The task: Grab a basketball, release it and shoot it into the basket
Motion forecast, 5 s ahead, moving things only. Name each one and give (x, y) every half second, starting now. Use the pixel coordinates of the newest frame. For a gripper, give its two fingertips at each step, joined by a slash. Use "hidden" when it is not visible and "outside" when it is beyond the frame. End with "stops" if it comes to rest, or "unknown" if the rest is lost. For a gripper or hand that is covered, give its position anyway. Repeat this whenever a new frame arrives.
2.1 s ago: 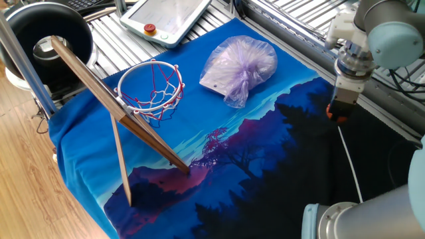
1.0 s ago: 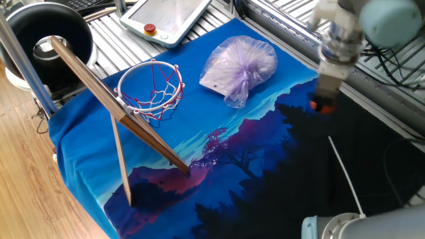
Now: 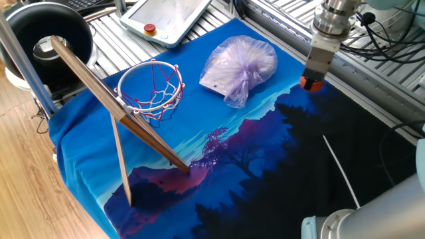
small orange basketball: (311, 82) (303, 78) (262, 68) (260, 67) (258, 66) (249, 65) (214, 62) (198, 57) (184, 54) (172, 55) (161, 59)
gripper: (306, 82)/(307, 79) (300, 78)/(301, 76) (262, 68)/(263, 65) (259, 71)/(260, 69) (262, 69)/(264, 66) (251, 65)/(253, 63) (209, 64)/(210, 62) (195, 54)/(197, 53) (182, 55)/(184, 54) (166, 51)/(168, 51) (149, 58)/(152, 58)

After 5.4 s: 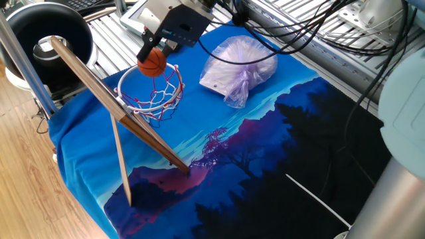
small orange basketball: (151, 62) (180, 70) (209, 77) (234, 97) (264, 137) (300, 200) hidden hidden hidden hidden hidden
gripper: (144, 59)/(147, 60) (143, 61)/(146, 62) (135, 56)/(150, 62) (157, 62)/(173, 66) (235, 63)/(244, 55) (276, 42)/(277, 40) (273, 44)/(274, 42) (254, 45)/(256, 42) (248, 45)/(249, 42) (244, 54)/(245, 52) (243, 71)/(244, 69)

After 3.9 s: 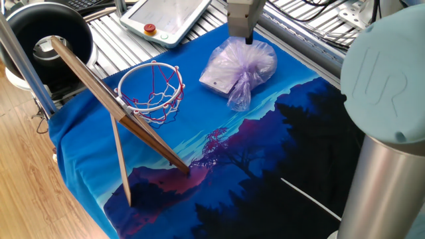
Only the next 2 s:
gripper: (250, 44)/(251, 41) (243, 51)/(245, 48) (244, 64)/(246, 62) (240, 83)/(241, 81) (237, 87)/(238, 85)

